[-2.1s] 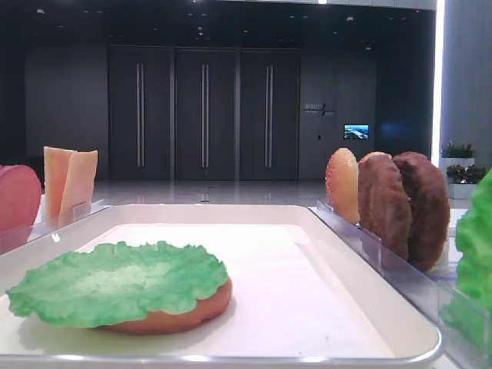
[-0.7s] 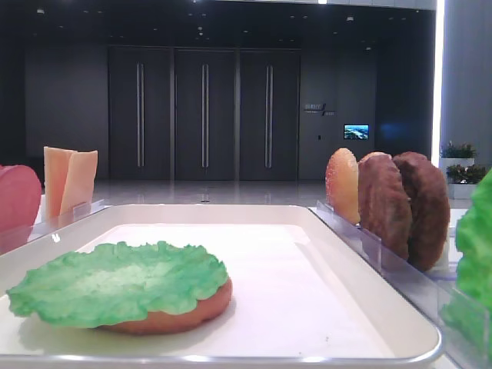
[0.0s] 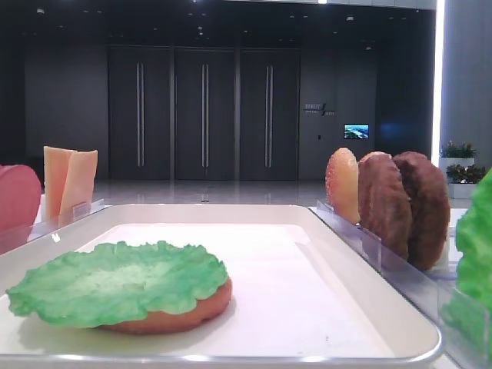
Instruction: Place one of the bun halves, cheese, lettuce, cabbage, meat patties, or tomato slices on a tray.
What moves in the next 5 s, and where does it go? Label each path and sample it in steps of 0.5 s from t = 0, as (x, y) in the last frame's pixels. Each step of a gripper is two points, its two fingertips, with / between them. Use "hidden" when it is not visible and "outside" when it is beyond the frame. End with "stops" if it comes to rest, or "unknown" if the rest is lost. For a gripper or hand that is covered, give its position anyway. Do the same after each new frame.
red tomato slice: (12, 209) (12, 209) (12, 209) (12, 209) (12, 209) (12, 209) (12, 209) (12, 209) (12, 209) (12, 209) (31, 177)
robot's left gripper: outside outside outside outside/(14, 126) outside/(34, 141) outside/(47, 208) outside/(43, 227) (17, 191)/(65, 198) (1, 199)/(51, 209) (4, 202)/(29, 208) (11, 197)/(18, 199)

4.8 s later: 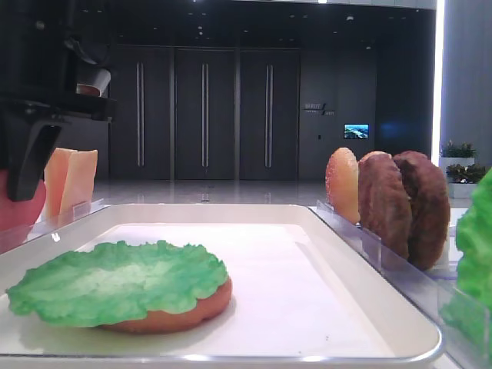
red tomato slice: (14, 209) (50, 141) (59, 97) (48, 72) (38, 66) (65, 118) (109, 157) (136, 193) (142, 217) (119, 251) (114, 264)
robot's left gripper: (8, 204)/(15, 206) (36, 153)/(43, 154) (69, 71)/(76, 71) (105, 37)/(113, 36) (21, 28)/(30, 25) (84, 100)/(91, 94) (110, 124)/(117, 117) (143, 196)/(150, 189) (139, 204)/(154, 190) (77, 230)/(156, 166) (72, 131)/(145, 87)

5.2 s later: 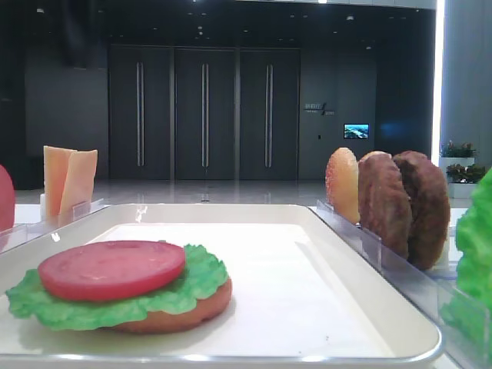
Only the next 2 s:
robot's left gripper: (3, 101)/(74, 81) outside outside outside outside

